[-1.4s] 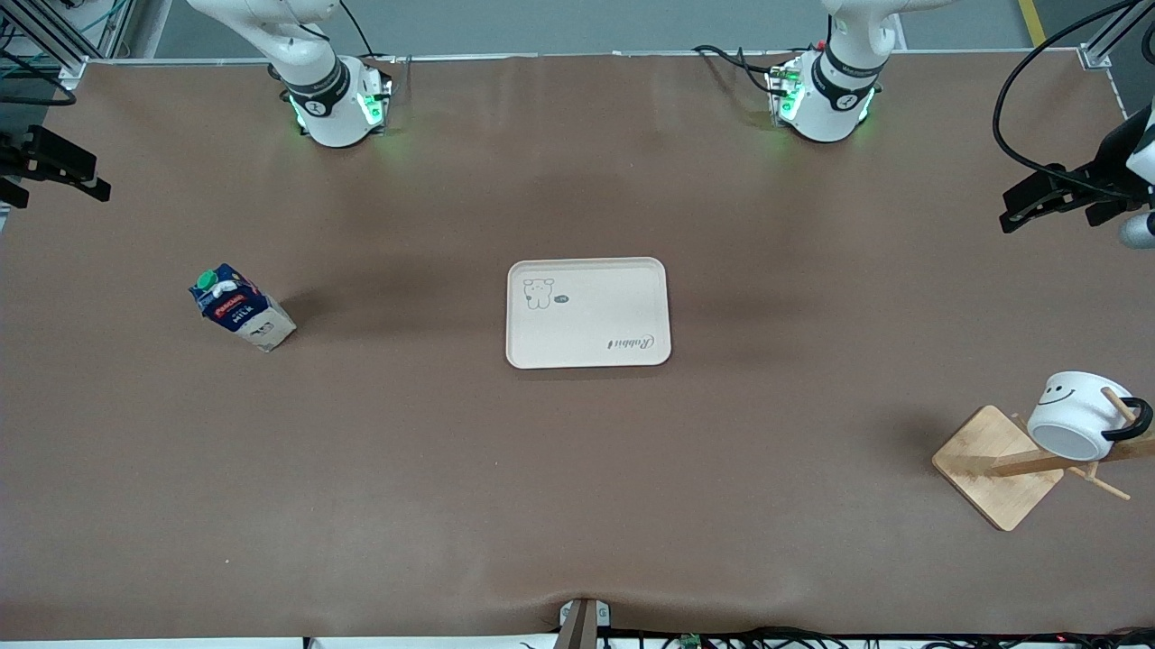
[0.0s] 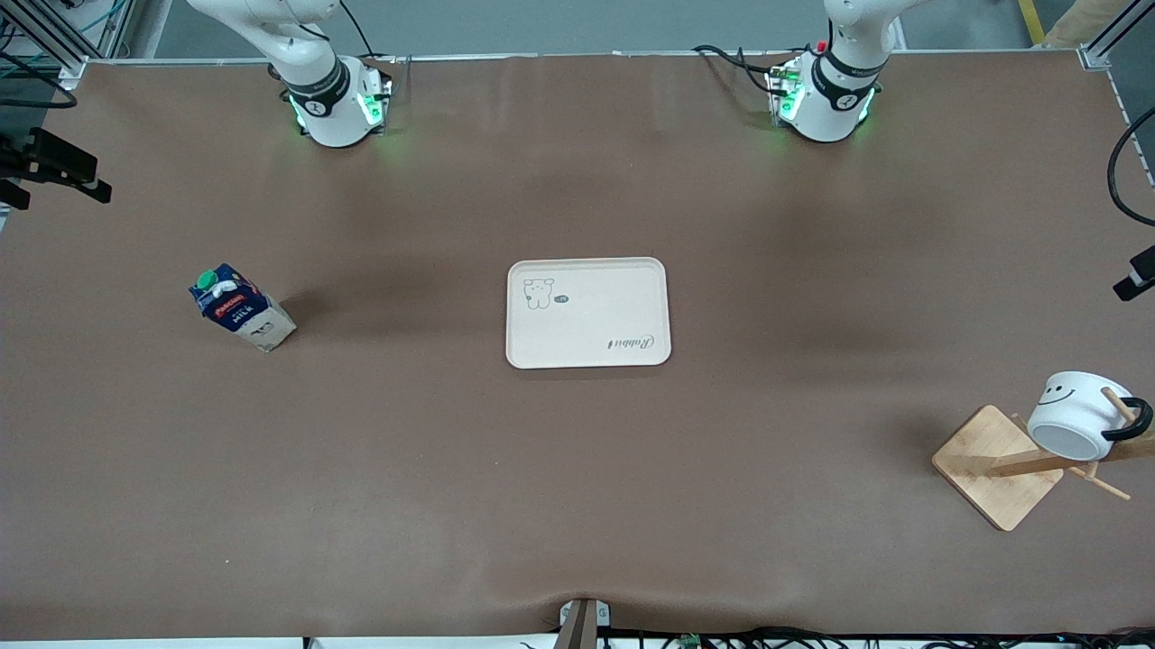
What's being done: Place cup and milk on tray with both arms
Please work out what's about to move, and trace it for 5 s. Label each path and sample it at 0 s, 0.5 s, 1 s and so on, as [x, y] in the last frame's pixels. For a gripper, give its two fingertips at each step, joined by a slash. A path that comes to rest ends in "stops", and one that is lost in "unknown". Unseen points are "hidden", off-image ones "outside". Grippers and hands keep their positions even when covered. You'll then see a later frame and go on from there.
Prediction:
white smiley cup with black handle: [1081, 415] [1081, 415] [1081, 415] [1081, 415] [1081, 415] [1083, 416] [1085, 416] [1069, 395] [1050, 372] [997, 363] [906, 354]
robot's left gripper: [1122, 296]/outside [1111, 332]/outside [1089, 362]/[1137, 372] [1078, 379]/[1117, 387] [1076, 390]/[1101, 395] [1077, 396]/[1089, 398] [1072, 396]/[1076, 397] [1057, 372]/[1061, 374] [1054, 349]/[1058, 350] [980, 345]/[984, 345] [894, 341]/[898, 341]
robot's right gripper: [32, 203]/[107, 197] [48, 225]/[119, 219] [56, 231]/[125, 226] [67, 239]/[134, 234] [95, 254]/[157, 250] [105, 245]/[164, 246] [98, 277]/[158, 280] [101, 286]/[161, 278] [94, 282]/[154, 284] [114, 275]/[166, 305] [146, 275]/[188, 306]

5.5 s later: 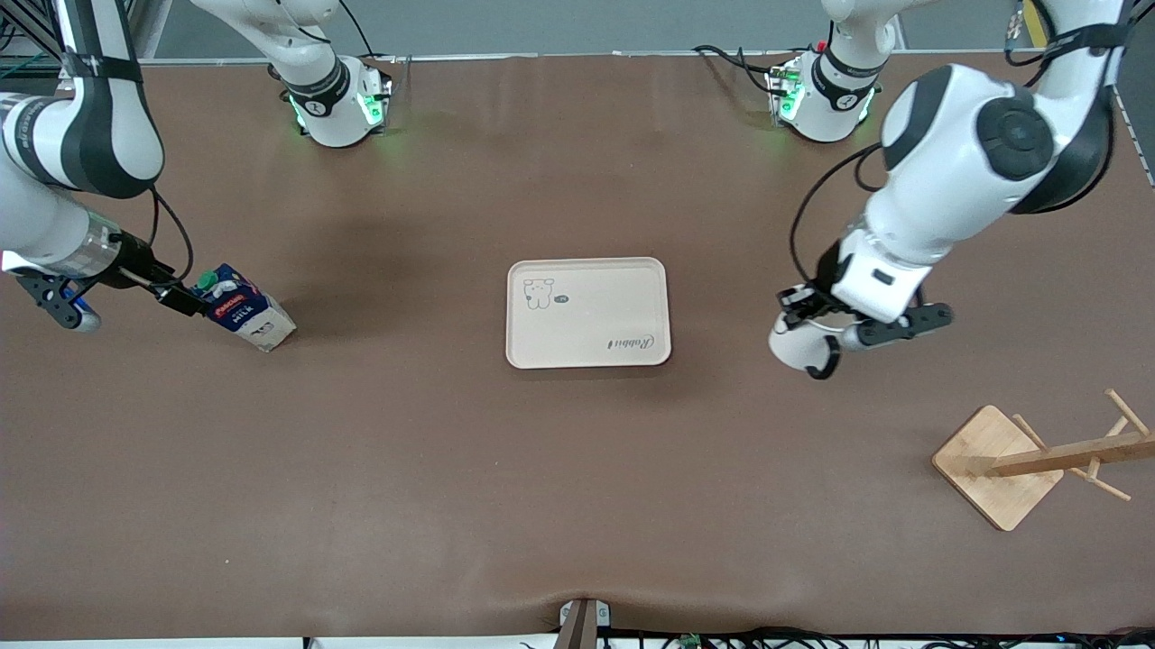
white smiley cup with black handle: [807, 341] [733, 318] hidden hidden hidden hidden hidden [641, 290] stops
blue and white milk carton: [244, 308] [244, 308] [244, 308] [244, 308] [244, 294] [270, 257] [333, 244] [403, 255] [494, 292] [536, 302] [538, 295]
robot's left gripper: [790, 323]/[795, 322] [700, 305]/[704, 303] [647, 288]/[651, 286] [616, 292]/[619, 289] [615, 295]/[618, 292] [611, 302]/[625, 290] [608, 331]/[646, 299] [708, 331]/[757, 298] [853, 321]/[914, 297] [989, 298]/[1062, 287] [1031, 278]/[1112, 270]
robot's right gripper: [170, 276]/[204, 308] [185, 270]/[216, 305] [194, 270]/[223, 304] [202, 282]/[228, 313] [206, 277]/[221, 295] [220, 237]/[243, 253] [294, 228]/[319, 246] [362, 240]/[389, 255] [487, 279]/[518, 284] [515, 284]/[546, 284] [524, 291]/[553, 288]

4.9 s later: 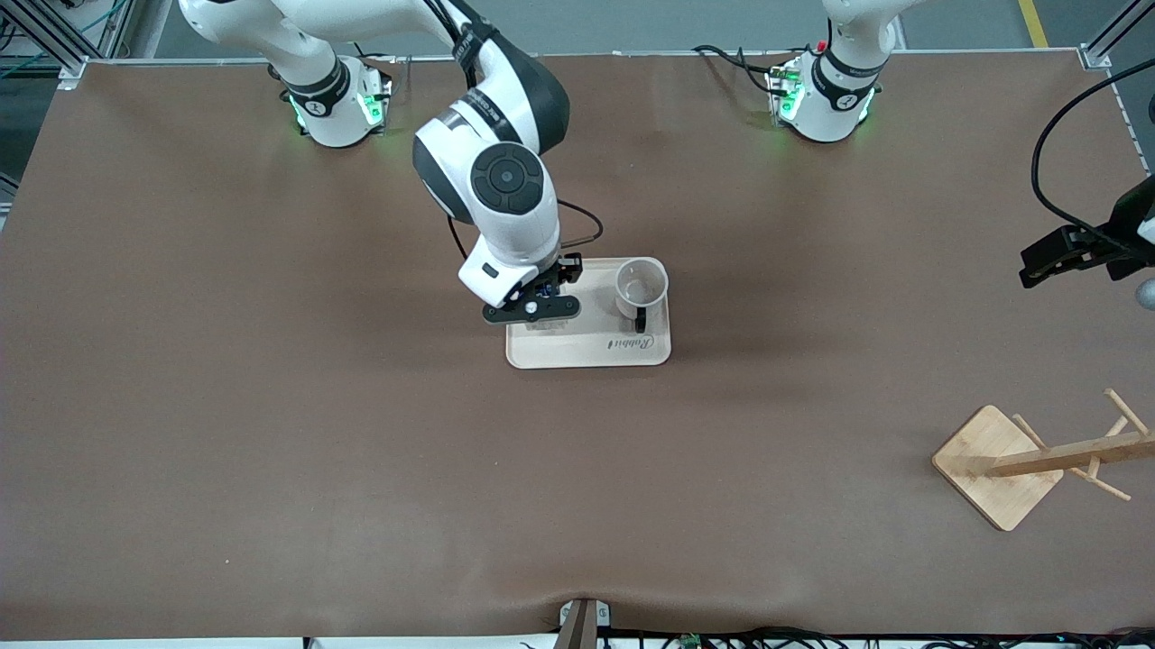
robot's left gripper: [1027, 280]/[1107, 273] [1043, 255]/[1128, 246] [1032, 226]/[1120, 218] [1017, 210]/[1101, 203] [1015, 208]/[1098, 200] [1017, 208]/[1101, 200] [1020, 204]/[1103, 194] [1018, 205]/[1098, 195] stops
robot's right gripper: [523, 290]/[553, 287] [528, 290]/[556, 286] [526, 295]/[553, 290] [522, 295]/[557, 289] [512, 294]/[563, 285] [510, 293]/[562, 284] [516, 291]/[569, 282] [471, 268]/[530, 264] [322, 268]/[389, 276] [135, 251]/[206, 271] [51, 237]/[123, 255]

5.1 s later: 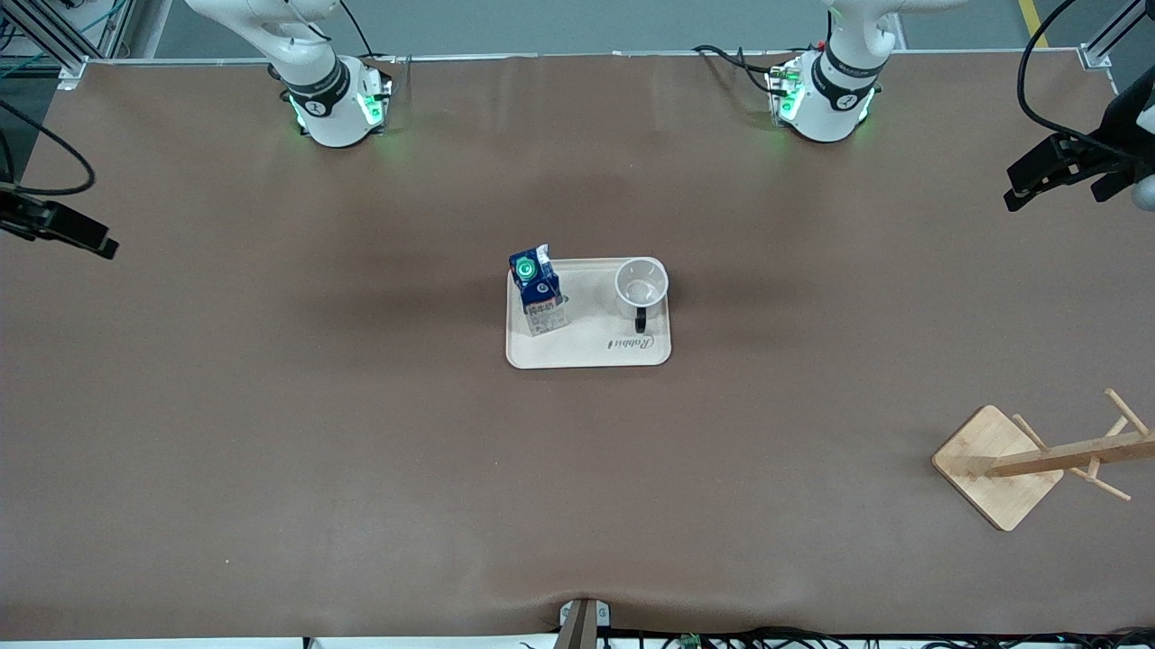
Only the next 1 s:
robot's right gripper: [41, 235]/[112, 252] [23, 217]/[97, 232] [36, 212]/[109, 224]

